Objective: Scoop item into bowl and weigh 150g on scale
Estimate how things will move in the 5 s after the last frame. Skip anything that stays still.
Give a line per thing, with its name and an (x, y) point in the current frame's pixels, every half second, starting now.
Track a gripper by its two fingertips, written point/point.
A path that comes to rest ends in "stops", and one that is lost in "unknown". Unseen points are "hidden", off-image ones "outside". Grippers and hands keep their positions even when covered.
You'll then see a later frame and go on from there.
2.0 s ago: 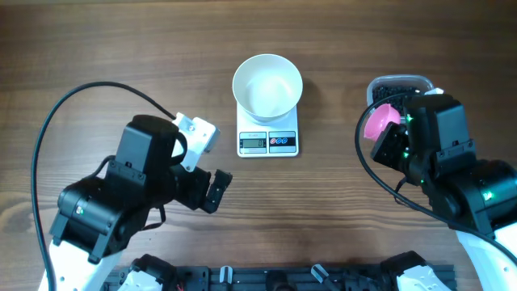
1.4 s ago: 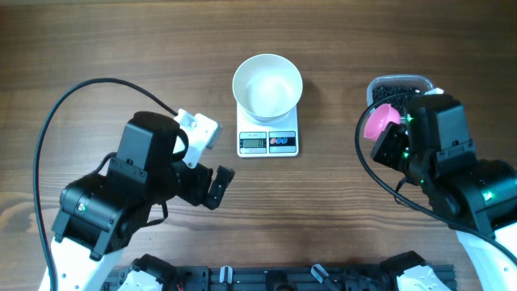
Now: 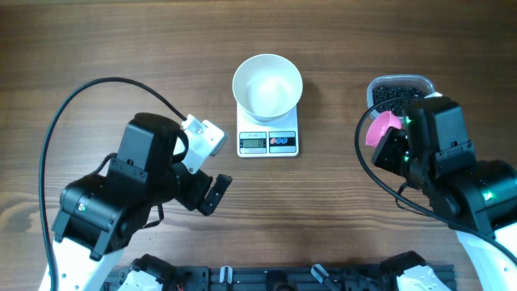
pink measuring scoop: (385, 132) (385, 132) (385, 132) (380, 131) (373, 119) (381, 106) (405, 98) (416, 93) (417, 92) (412, 95) (403, 98)
robot's right gripper: (388, 143)/(389, 143) (389, 143)/(389, 144) (389, 144)/(389, 144) (386, 142)/(386, 142) (368, 128)/(369, 128) (388, 106)/(389, 106) (408, 91)/(408, 91) (407, 81)/(408, 81) (412, 84)/(412, 84) (406, 89)/(406, 89) (397, 94)/(397, 94)

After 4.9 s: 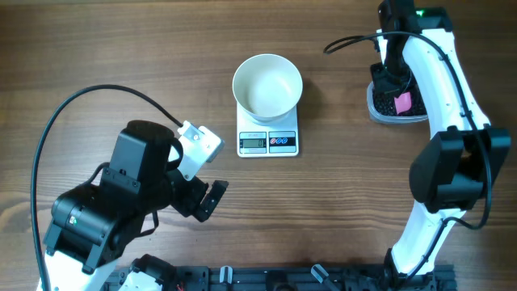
pink measuring scoop: (402, 98) (406, 100) (414, 98) (411, 98) (410, 98) (408, 99) (409, 99) (416, 99) (421, 101) (421, 98) (420, 88)
robot's right gripper: (396, 93)/(396, 93) (407, 97)/(407, 97) (428, 99)/(428, 100) (418, 108)/(419, 108) (414, 109)/(415, 110) (413, 108)/(413, 109) (408, 109)/(408, 109) (418, 110)/(418, 110) (425, 112)/(425, 113) (424, 110)/(424, 110) (424, 101)/(424, 101)

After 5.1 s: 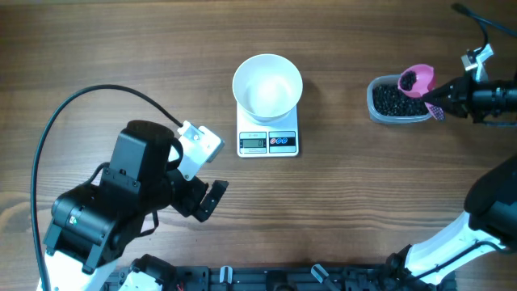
pink measuring scoop: (420, 86) (391, 74) (343, 67) (299, 68) (285, 70) (286, 71) (287, 72) (286, 72) (285, 72) (301, 47) (337, 21)
robot's right gripper: (423, 98)/(423, 98) (406, 87)/(406, 87) (348, 84)/(348, 84) (303, 86)/(304, 86) (289, 84)/(289, 84) (293, 79)/(294, 79) (290, 84)/(290, 83) (296, 81)/(296, 80) (292, 83)/(293, 82) (301, 61)/(301, 61) (337, 30)/(337, 30)

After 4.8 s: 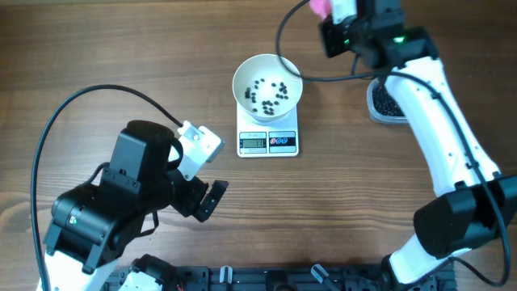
pink measuring scoop: (324, 10) (355, 37) hidden hidden hidden (420, 108) (420, 109) (412, 110) (409, 109) (408, 106) (407, 103)
robot's right gripper: (327, 23)/(327, 22) (360, 62)/(360, 62) (402, 92)/(403, 92) (418, 115)/(418, 114) (429, 115)/(429, 115) (425, 119)/(425, 119) (428, 119)/(428, 119) (413, 125)/(413, 124) (407, 120)/(412, 119) (400, 121)/(418, 117) (414, 87)/(454, 88)

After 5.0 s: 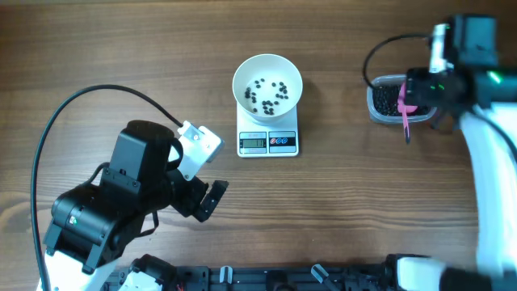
robot's right gripper: (414, 87)/(454, 88) (405, 113)/(452, 125) (383, 139)/(421, 157) (383, 121)/(416, 131) (384, 119)/(404, 122) (393, 124)/(407, 127) (396, 122)/(409, 125) (398, 123)/(410, 125) (401, 123)/(408, 124) (403, 124)/(404, 124) (407, 123)/(408, 123)

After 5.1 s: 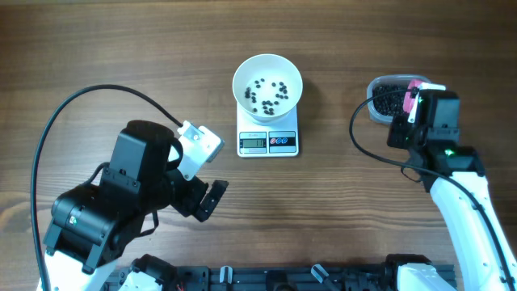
pink measuring scoop: (414, 97) (419, 92) hidden hidden hidden (407, 97) (405, 100) (406, 100) (409, 100) (407, 97) (391, 83)
robot's right gripper: (408, 123)/(409, 123) (424, 115)/(424, 115) (421, 110)/(422, 110) (425, 113)/(426, 113) (415, 120)/(415, 120) (412, 119)/(413, 119) (408, 122)/(408, 122) (394, 129)/(394, 129) (395, 129)/(395, 129) (405, 117)/(405, 118) (384, 105)/(385, 105)

